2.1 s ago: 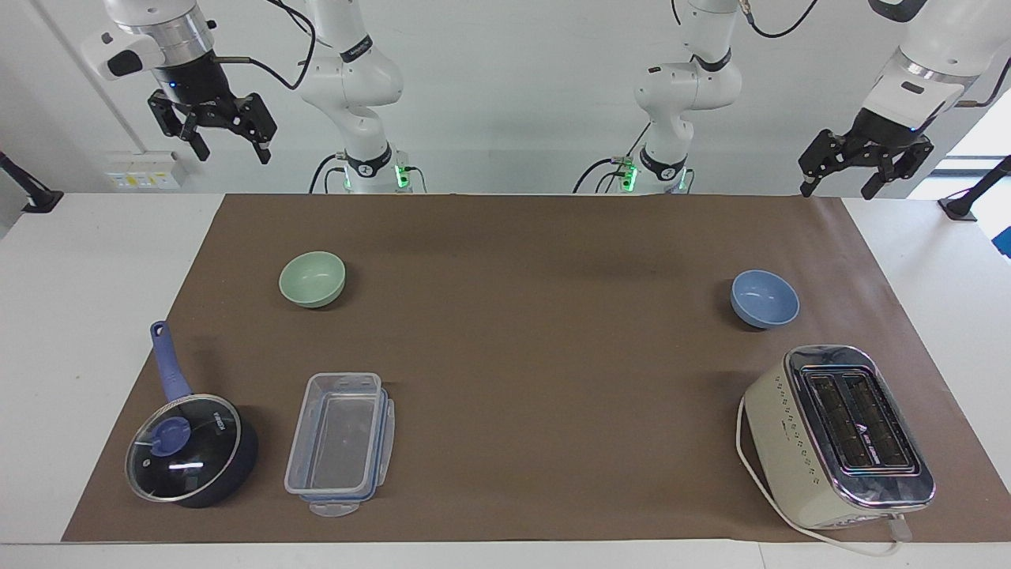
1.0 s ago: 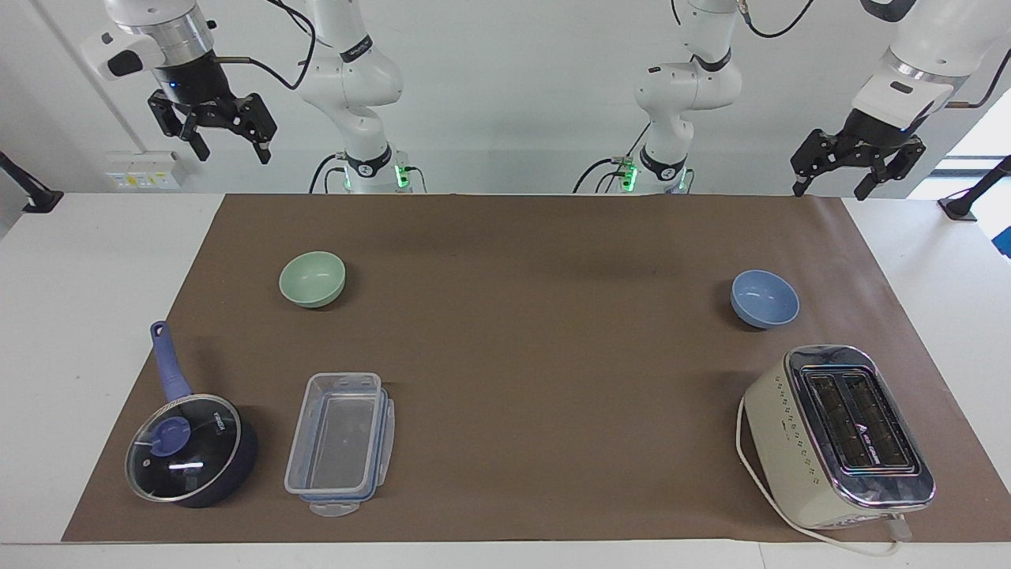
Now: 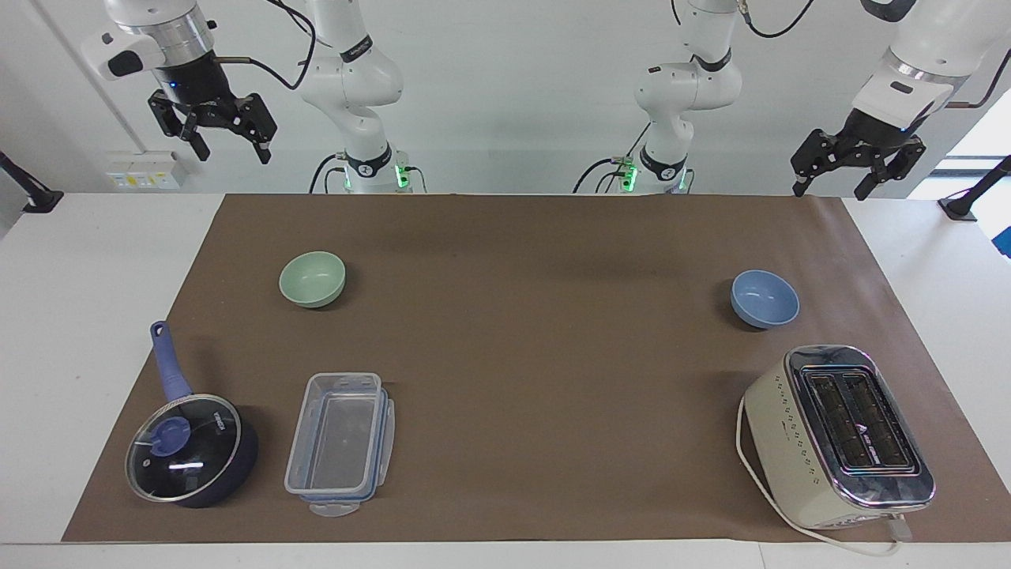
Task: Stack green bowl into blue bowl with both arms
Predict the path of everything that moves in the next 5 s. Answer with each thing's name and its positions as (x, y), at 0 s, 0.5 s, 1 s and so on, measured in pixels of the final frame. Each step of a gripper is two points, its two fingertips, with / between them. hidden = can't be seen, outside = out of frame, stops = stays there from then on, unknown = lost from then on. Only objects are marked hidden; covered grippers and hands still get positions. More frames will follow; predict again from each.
robot's left gripper: (801, 193)/(859, 196) (801, 193)/(858, 196) (801, 193)/(858, 196) (803, 193)/(860, 196) (803, 193)/(861, 196) (804, 194)/(861, 196) (805, 194)/(862, 196) (804, 195)/(860, 199) (824, 212)/(876, 218) (829, 241)/(875, 249) (801, 274)/(840, 281)

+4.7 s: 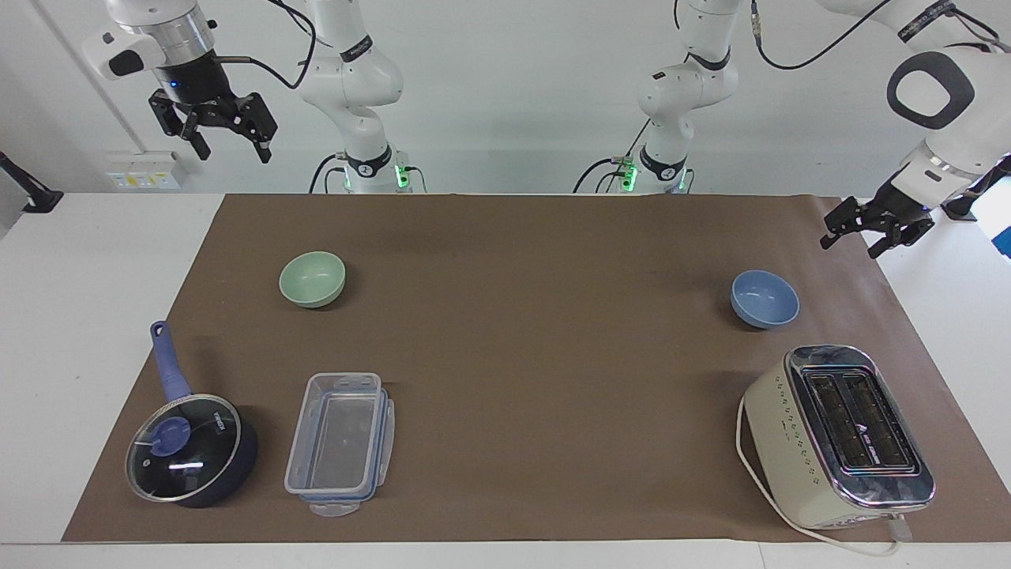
blue bowl: (765, 299) (765, 299) (765, 299) (764, 298) (760, 294) (752, 289) (680, 280) (636, 274) (564, 272) (532, 290) (518, 298)
robot's left gripper: (820, 257)/(862, 265) (793, 283)/(831, 290) (783, 299)/(814, 304) (777, 302)/(800, 305) (783, 303)/(785, 304) (774, 297)/(776, 297) (721, 289)/(723, 290) (633, 280)/(635, 281) (569, 283)/(572, 283) (549, 297)/(551, 297) (535, 303)/(550, 303)

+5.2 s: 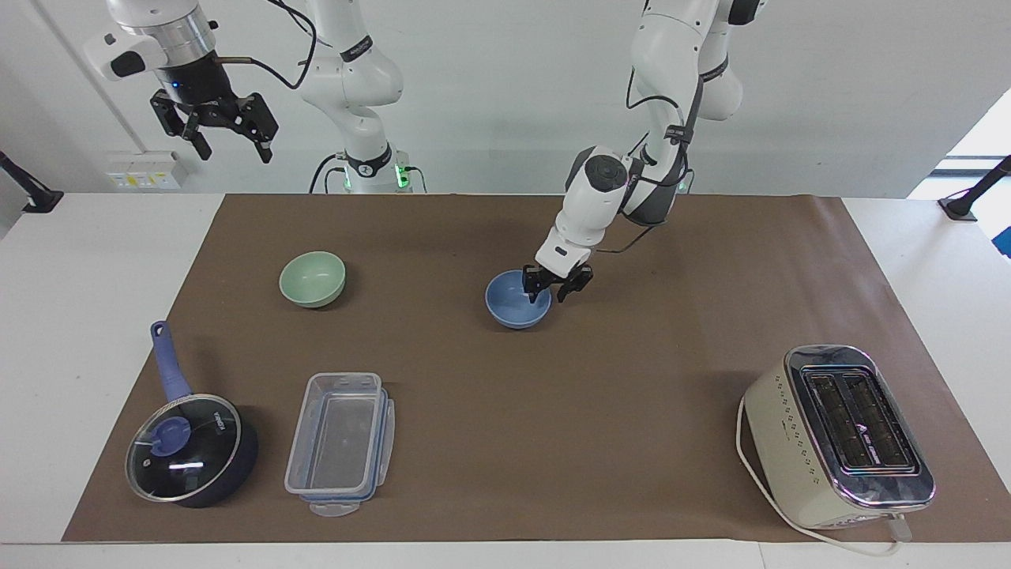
green bowl: (313, 280) (313, 280) (313, 280) (313, 280) (314, 280) (317, 280) (315, 281) (318, 277) (366, 277) (449, 280) (502, 281)
robot's left gripper: (531, 302)/(559, 301) (565, 284)/(607, 286) (640, 277)/(686, 279) (739, 251)/(791, 254) (782, 206)/(839, 210) stops
robot's right gripper: (211, 158)/(267, 161) (230, 200)/(284, 201) (259, 263)/(307, 261) (267, 294)/(310, 287) (269, 291)/(310, 282) (283, 291)/(298, 288) (282, 291)/(284, 291) (286, 283)/(288, 282) (336, 284)/(338, 284) (414, 287)/(416, 287) (476, 287)/(478, 287)

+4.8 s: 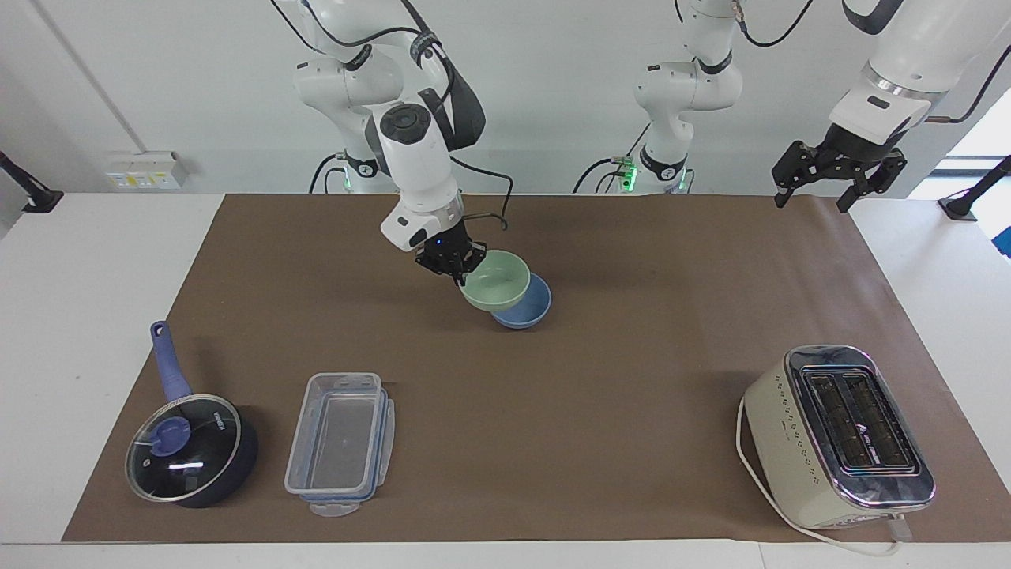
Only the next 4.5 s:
green bowl: (494, 280) (512, 283) (524, 287) (523, 291) stops
robot's right gripper: (459, 283)/(462, 283) (484, 291)/(487, 291) (491, 290)/(493, 290) (491, 294)/(493, 294) (490, 295)/(493, 295) (490, 294)/(492, 294) (475, 292)/(507, 291) (425, 284)/(471, 286) (382, 240)/(433, 246) (339, 204)/(391, 214)

